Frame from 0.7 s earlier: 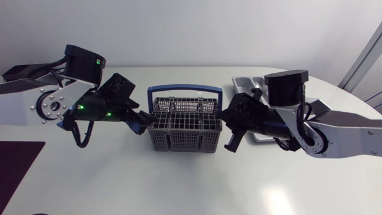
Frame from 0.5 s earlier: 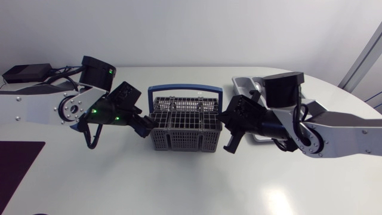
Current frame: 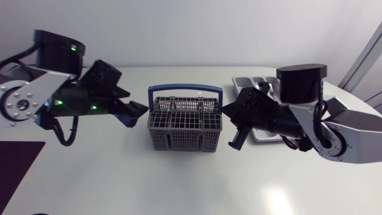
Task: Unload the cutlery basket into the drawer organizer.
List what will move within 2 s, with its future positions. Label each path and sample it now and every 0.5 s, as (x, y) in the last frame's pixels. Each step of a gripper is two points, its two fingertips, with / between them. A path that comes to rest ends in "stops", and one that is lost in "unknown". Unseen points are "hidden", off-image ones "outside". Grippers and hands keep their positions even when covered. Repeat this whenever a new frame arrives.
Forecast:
robot's left gripper: (130, 99)/(150, 115) (98, 95)/(123, 110) (80, 100)/(107, 112) (64, 102)/(94, 112) (51, 112)/(84, 118)
robot's right gripper: (220, 111)/(220, 111) (256, 101)/(261, 96) (294, 113)/(329, 92) (321, 118)/(367, 108) (323, 122)/(367, 117)

